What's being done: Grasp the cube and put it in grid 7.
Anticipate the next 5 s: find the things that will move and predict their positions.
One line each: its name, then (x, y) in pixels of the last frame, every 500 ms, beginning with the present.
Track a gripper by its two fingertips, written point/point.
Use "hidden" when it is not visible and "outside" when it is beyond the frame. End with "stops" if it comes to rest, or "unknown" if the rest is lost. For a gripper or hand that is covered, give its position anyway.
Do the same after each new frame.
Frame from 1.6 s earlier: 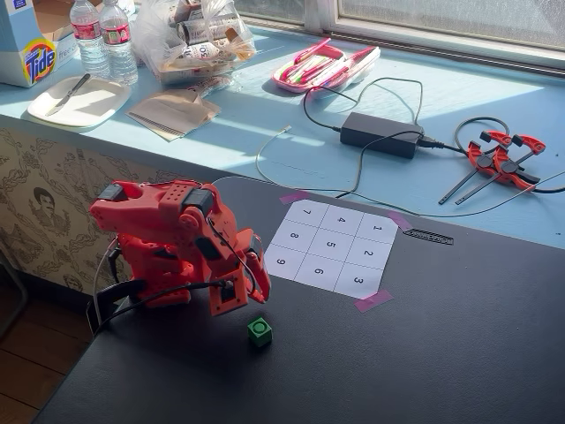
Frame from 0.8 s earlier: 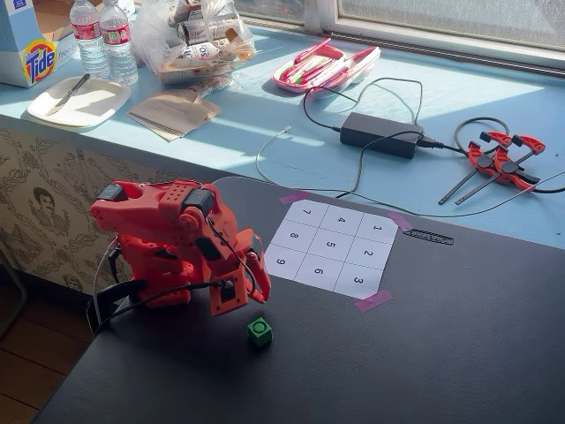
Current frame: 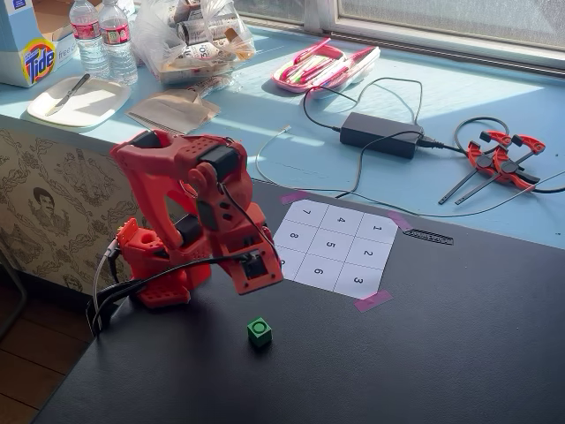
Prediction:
green cube: (260, 332) (260, 332) (260, 332) (257, 335) (268, 305) (288, 252) (294, 201) (299, 204) (303, 206) stops
red robot gripper: (253, 288)/(262, 283) (242, 322)/(268, 306) (243, 333)/(272, 315) (246, 343)/(268, 326) (261, 315)/(276, 298) (282, 261)/(294, 245) (297, 210)/(296, 195) (306, 204)/(307, 185) (316, 198)/(319, 176) (312, 211)/(316, 193) (275, 276)/(278, 272)

